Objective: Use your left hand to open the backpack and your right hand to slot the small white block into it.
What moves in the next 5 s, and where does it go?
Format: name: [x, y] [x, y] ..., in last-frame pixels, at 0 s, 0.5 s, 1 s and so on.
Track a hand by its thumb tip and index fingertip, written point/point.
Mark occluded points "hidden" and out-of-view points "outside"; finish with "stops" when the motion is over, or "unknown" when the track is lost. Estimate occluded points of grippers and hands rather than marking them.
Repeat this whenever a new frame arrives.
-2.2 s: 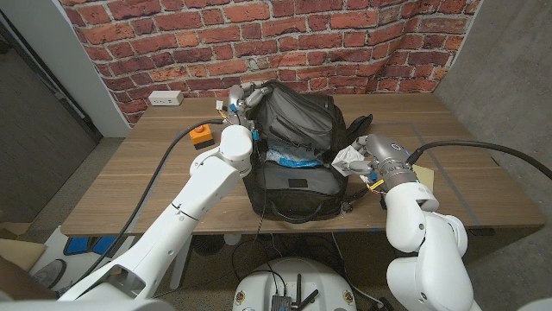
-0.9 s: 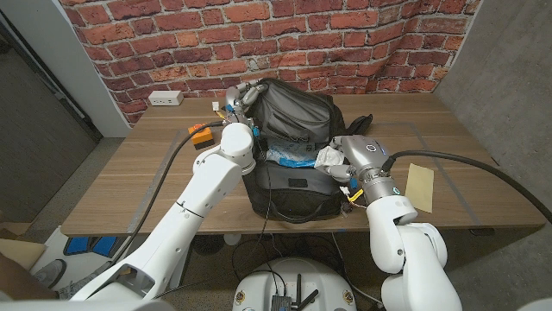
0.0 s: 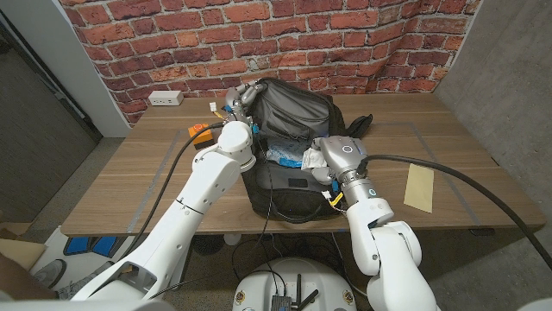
small white block: [315, 160] [309, 160] [304, 160] [298, 159] [294, 157] [291, 158] [289, 160] [289, 161] stops
right robot hand: [311, 171]/[312, 147] [307, 171]/[306, 147] [303, 171]/[301, 146] [297, 170]/[294, 145] [293, 168]/[290, 143] [291, 168]/[287, 144] [289, 169]/[284, 145] [288, 170]/[283, 145] stops

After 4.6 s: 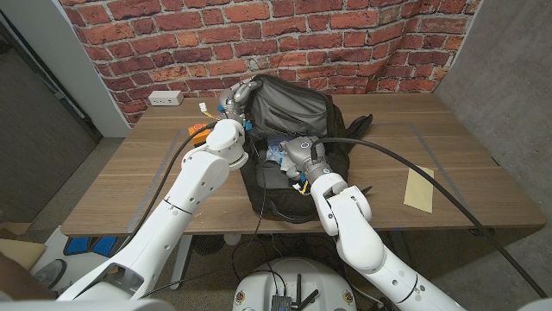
left robot hand: [259, 83]/[256, 78] [259, 83]/[256, 78] [259, 84]/[256, 78] [259, 84]/[256, 79] [259, 84]/[257, 79] [260, 84]/[257, 79] [261, 85]/[259, 79] [263, 85]/[260, 80] [265, 87]/[262, 82] [267, 89]/[264, 84] [267, 92]/[265, 87]
right robot hand: [288, 173]/[281, 145] [289, 175]/[283, 145] [290, 176]/[284, 145] [292, 178]/[287, 145] [297, 181]/[293, 147] [304, 182]/[301, 148] [312, 179]/[312, 148] [321, 177]/[323, 147] [330, 173]/[336, 145] [341, 168]/[350, 143] [349, 160]/[358, 138]

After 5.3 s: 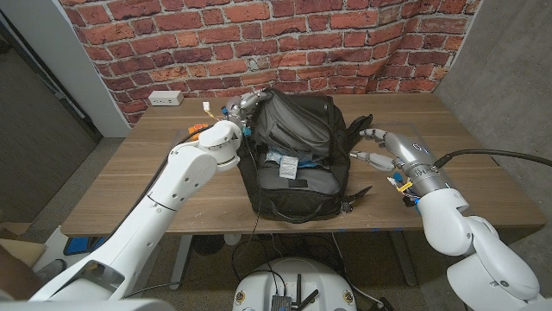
left robot hand: [267, 95]/[266, 90] [266, 96]/[266, 91] [266, 95]/[268, 90] [266, 96]/[268, 92] [267, 98]/[270, 95] [267, 103]/[274, 101] stops
right robot hand: [350, 154]/[360, 133] [351, 144]/[361, 125] [352, 137]/[362, 119] [353, 132]/[363, 115] [355, 127]/[364, 112] [356, 123]/[364, 108] [356, 120]/[363, 106] [355, 118]/[362, 105] stops

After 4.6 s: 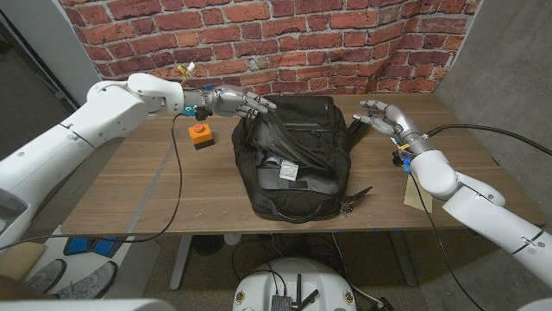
left robot hand: [263, 106]/[276, 106] [265, 106]/[277, 103] [267, 103]/[279, 99] [268, 97]/[277, 93] [270, 92]/[274, 85] [269, 87]/[270, 78] [262, 83]/[259, 73] [253, 81]/[247, 69] [238, 82]/[231, 72] [228, 84]/[222, 76] [225, 91]/[220, 84]
right robot hand: [353, 116]/[360, 103] [353, 116]/[360, 103] [353, 115]/[360, 103] [356, 112]/[363, 101] [360, 109]/[366, 99] [362, 107]/[368, 98] [363, 103]/[368, 97] [364, 101]/[368, 97] [363, 98]/[367, 96] [364, 98]/[366, 96] [364, 104]/[367, 98]

